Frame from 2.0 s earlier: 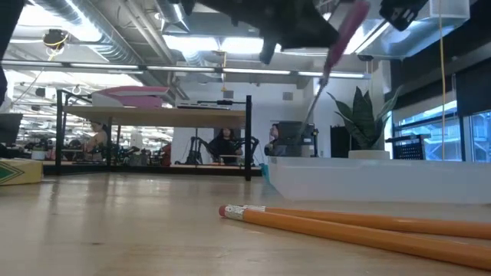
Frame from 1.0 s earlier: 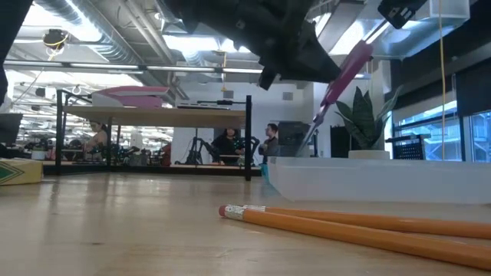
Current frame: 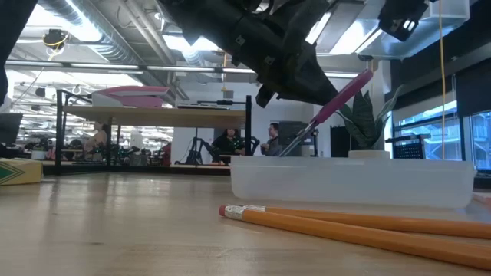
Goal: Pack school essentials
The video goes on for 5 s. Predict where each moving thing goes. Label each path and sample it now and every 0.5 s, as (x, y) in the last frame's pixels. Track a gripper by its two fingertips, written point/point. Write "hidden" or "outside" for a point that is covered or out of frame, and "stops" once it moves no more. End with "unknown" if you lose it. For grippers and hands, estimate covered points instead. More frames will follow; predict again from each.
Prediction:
pink-handled scissors: (327, 112) (327, 112) (326, 112) (326, 113) (329, 117) (332, 120) (334, 121) (336, 122) (336, 130) (335, 142) (336, 155)
translucent plastic pencil box: (352, 181) (351, 181) (348, 181) (346, 181) (341, 181) (341, 181) (341, 181) (341, 181) (335, 181) (327, 180) (319, 180)
robot's left gripper: (338, 101)/(338, 101) (338, 101)/(338, 101) (337, 102)/(338, 101) (337, 101)/(338, 101) (337, 102)/(337, 102) (337, 102)/(338, 101) (334, 103)/(341, 98) (333, 94)/(342, 86) (330, 61)/(337, 52) (326, 43)/(333, 34) (319, 24)/(326, 15)
robot's right gripper: (384, 15)/(382, 19) (376, 30)/(377, 48) (369, 66)/(373, 83) (356, 75)/(361, 92) (358, 84)/(361, 92) (360, 89)/(361, 93) (358, 88)/(360, 92) (363, 91)/(365, 95) (366, 106)/(367, 110) (370, 117)/(372, 121) (375, 145)/(377, 147)

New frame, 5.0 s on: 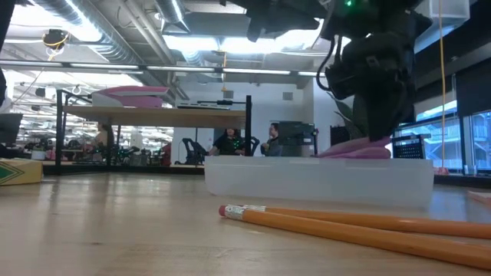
translucent plastic pencil box: (319, 180) (311, 166) (308, 176) (308, 180) (308, 180) (308, 180) (308, 180) (326, 179) (344, 179) stops
robot's left gripper: (319, 24)/(326, 15) (320, 23)/(326, 14) (319, 24)/(326, 14) (319, 24)/(326, 15) (319, 25)/(326, 16) (302, 6)/outside (292, 4)/outside (292, 6)/outside (291, 6)/outside (242, 50)/(248, 42) (116, 67)/(125, 63)
robot's right gripper: (375, 145)/(377, 147) (379, 165)/(381, 167) (379, 163)/(381, 165) (380, 162)/(384, 167) (367, 143)/(372, 149) (357, 123)/(358, 133) (381, 157)/(381, 162) (391, 167)/(390, 169) (389, 169)/(387, 166) (373, 125)/(373, 128) (325, 29)/(318, 41)

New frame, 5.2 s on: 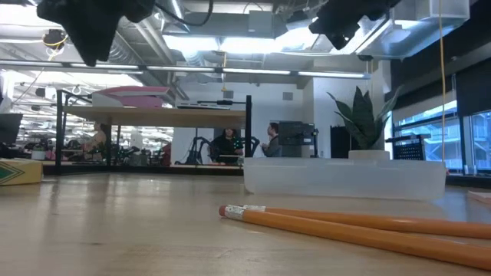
robot's left gripper: (93, 66)/(103, 62) (43, 79)/(53, 77) (36, 78)/(47, 75) (15, 72)/(25, 70) outside outside outside/(15, 90) outside/(13, 107) outside outside outside
robot's right gripper: (318, 18)/(311, 30) outside/(321, 14) stops

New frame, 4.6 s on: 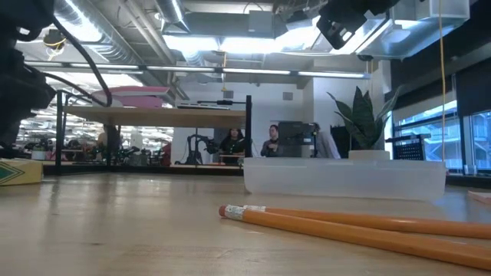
yellow and green crayon box: (11, 172) (13, 172) (15, 172) (18, 172) (18, 172) (18, 172) (18, 172) (20, 171) (32, 150) (65, 104) (119, 75)
robot's left gripper: outside outside outside outside outside outside outside outside outside/(10, 157) (37, 118)/(51, 94) (106, 92)/(122, 55)
robot's right gripper: outside/(322, 14) outside/(322, 14) outside/(322, 14) outside/(322, 14) outside/(322, 14) outside/(322, 14) outside/(321, 14) outside/(322, 14) outside/(322, 14) outside/(321, 14) outside

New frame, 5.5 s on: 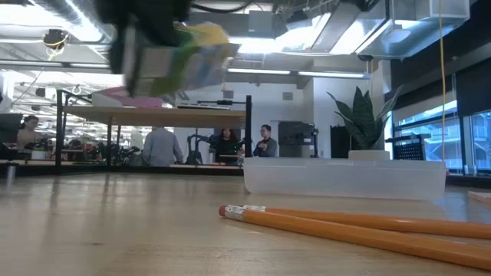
yellow and green crayon box: (178, 61) (259, 85) (288, 114) (291, 131) (297, 136) (302, 138) (303, 145) (303, 171) stops
robot's left gripper: (164, 88)/(173, 48) (256, 107)/(261, 85) (271, 133)/(276, 123) (276, 149)/(283, 144) (283, 143)/(291, 136) (288, 146)/(293, 144) (287, 155)/(292, 155) (287, 155)/(293, 155) (286, 148)/(296, 145) (276, 90)/(288, 64) (225, 62)/(240, 6)

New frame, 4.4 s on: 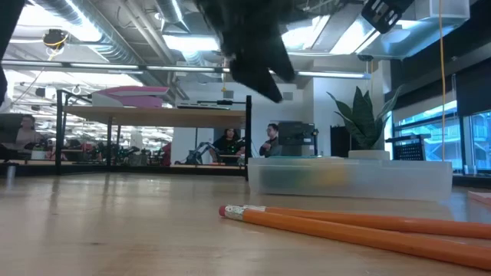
robot's left gripper: (280, 102)/(290, 82) (244, 59)/(260, 6) (198, 61)/(213, 12) (163, 70)/(154, 36) (143, 35)/outside (142, 30)/outside (144, 30)/outside (144, 29)/outside stops
robot's right gripper: outside outside outside (382, 1)/(370, 19) outside (482, 18)/(463, 42) (466, 73)/(428, 101) (460, 180)/(424, 192) (435, 189)/(404, 196) (464, 194)/(429, 196) (471, 208)/(435, 208)

